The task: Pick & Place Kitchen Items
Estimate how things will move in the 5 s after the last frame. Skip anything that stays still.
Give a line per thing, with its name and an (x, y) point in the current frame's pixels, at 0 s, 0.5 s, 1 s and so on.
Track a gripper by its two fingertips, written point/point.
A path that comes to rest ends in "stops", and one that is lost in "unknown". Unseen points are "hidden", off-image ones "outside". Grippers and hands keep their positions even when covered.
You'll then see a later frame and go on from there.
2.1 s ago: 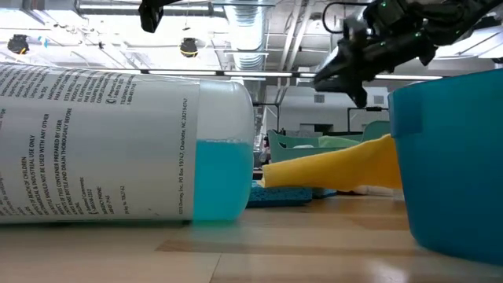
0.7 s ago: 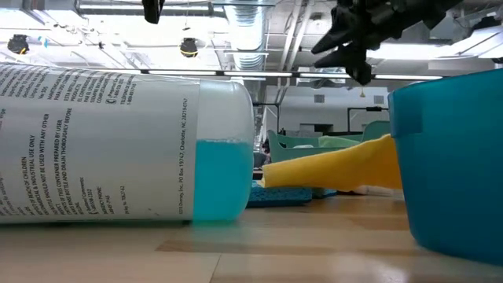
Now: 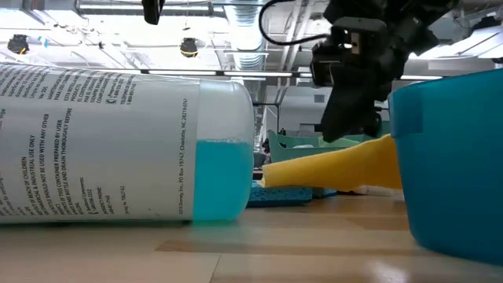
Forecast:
blue sponge: (305, 189) (305, 189) (305, 189) (304, 189) (302, 189) (297, 188) (288, 184) (290, 153) (288, 111) (277, 97) (265, 89)
robot's left gripper: outside outside outside outside outside outside outside outside outside (199, 21)/(201, 2) (207, 38)/(209, 18)
robot's right gripper: (318, 126)/(322, 137) (299, 129)/(313, 140) (330, 157)/(347, 164) (312, 170)/(328, 177) (313, 178)/(330, 185) (311, 186)/(327, 193) (312, 186)/(312, 186) (320, 138)/(320, 138) (325, 105)/(325, 105) (319, 89)/(319, 89) (316, 91)/(316, 91)

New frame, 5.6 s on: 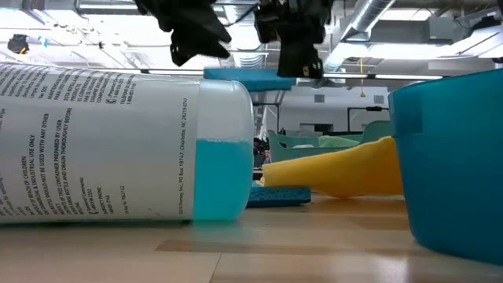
blue sponge: (249, 79) (242, 74) (236, 71) (233, 71) (237, 70) (222, 66) (177, 69) (112, 64) hidden hidden hidden
robot's left gripper: (228, 57)/(230, 43) (232, 61)/(236, 49) (232, 61)/(237, 49) (227, 65)/(231, 57) (227, 60)/(227, 60) (217, 58)/(217, 58) (176, 67)/(176, 67) (108, 72)/(108, 72) (68, 85)/(68, 85) (61, 105)/(61, 105) (64, 129)/(64, 129)
robot's right gripper: (280, 78)/(280, 78) (272, 71)/(272, 71) (267, 69)/(267, 69) (264, 68)/(264, 68) (257, 62)/(257, 62) (258, 62)/(258, 63) (248, 53)/(255, 71) (245, 52)/(254, 72) (242, 50)/(250, 70) stops

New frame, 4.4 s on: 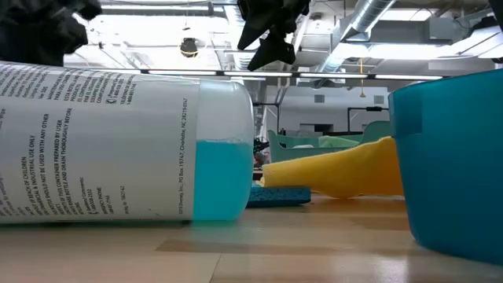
robot's left gripper: (61, 98)/(61, 98) (62, 125)/(62, 125) (63, 134)/(63, 134) (61, 142)/(61, 142) (60, 145)/(60, 145) (56, 147)/(65, 142) (53, 147)/(68, 139) (57, 133)/(74, 121) (117, 71)/(123, 51) outside outside
robot's right gripper: (241, 49)/(250, 70) (241, 49)/(250, 70) (241, 51)/(250, 71) (240, 50)/(249, 70) (240, 50)/(249, 70) (240, 50)/(249, 70) (240, 50)/(249, 70) (240, 50)/(249, 70) (244, 53)/(254, 73) (247, 55)/(257, 75) (252, 63)/(263, 82)

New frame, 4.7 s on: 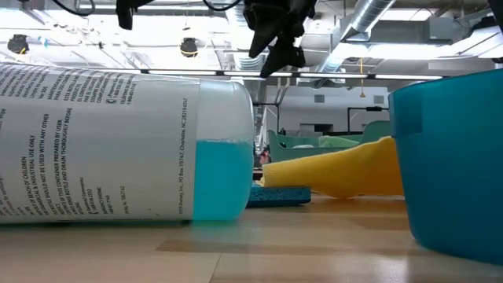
robot's left gripper: outside outside (145, 1)/outside (143, 9)/outside (154, 30)/(155, 22) (159, 36)/(160, 26) (159, 33)/(160, 24) (149, 84)/(154, 73) (98, 134)/(117, 123) (85, 146)/(110, 136) (90, 160)/(112, 153)
robot's right gripper: (253, 59)/(263, 78) (248, 69)/(261, 88) (258, 70)/(267, 87) (274, 59)/(282, 76) (312, 18)/(312, 50) (324, 4)/(320, 39) (317, 20)/(318, 52) (316, 24)/(319, 56) stops

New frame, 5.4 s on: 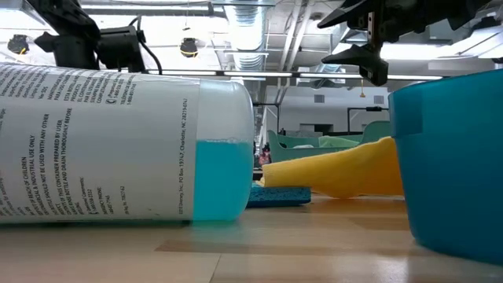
clear spray bottle: hidden hidden hidden hidden (213, 109) (217, 56) (225, 40) (215, 69) (213, 90) (220, 107) (221, 115)
robot's left gripper: (92, 166)/(113, 161) (93, 171)/(113, 167) (105, 169)/(114, 167) (108, 166)/(116, 164) (130, 131)/(137, 127) (160, 98)/(163, 93) (183, 49)/(185, 49) (201, 17)/(200, 25) (210, 23)/(209, 33) (222, 40)/(219, 50) (217, 49)/(215, 60)
robot's right gripper: (317, 28)/(321, 60) (317, 28)/(321, 60) (317, 28)/(321, 60) (317, 28)/(321, 60) (317, 28)/(321, 60) (317, 30)/(321, 61) (316, 31)/(321, 62) (315, 35)/(322, 65) (317, 45)/(325, 73) (320, 48)/(328, 77) (320, 49)/(328, 77)

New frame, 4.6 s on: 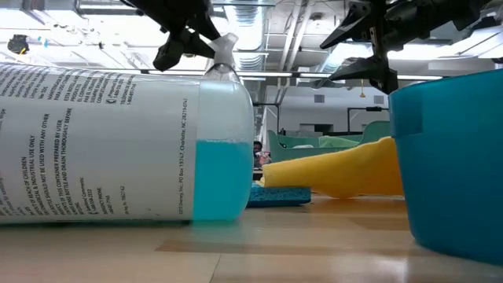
clear spray bottle: (222, 110) (221, 116) (231, 120) (242, 123) (247, 124) stops
robot's left gripper: (222, 42)/(219, 53) (218, 48)/(216, 59) (236, 54)/(234, 65) (240, 54)/(238, 66) (243, 56)/(242, 73) (241, 48)/(239, 70) (219, 48)/(219, 63) (198, 24)/(201, 21) (189, 21)/(192, 15) stops
robot's right gripper: (320, 49)/(328, 77) (320, 49)/(328, 77) (321, 49)/(329, 78) (322, 54)/(331, 81) (321, 55)/(330, 82) (321, 55)/(330, 82) (321, 55)/(330, 82) (314, 38)/(321, 67) (294, 6)/(302, 31) (257, 22)/(273, 36) (242, 42)/(261, 53)

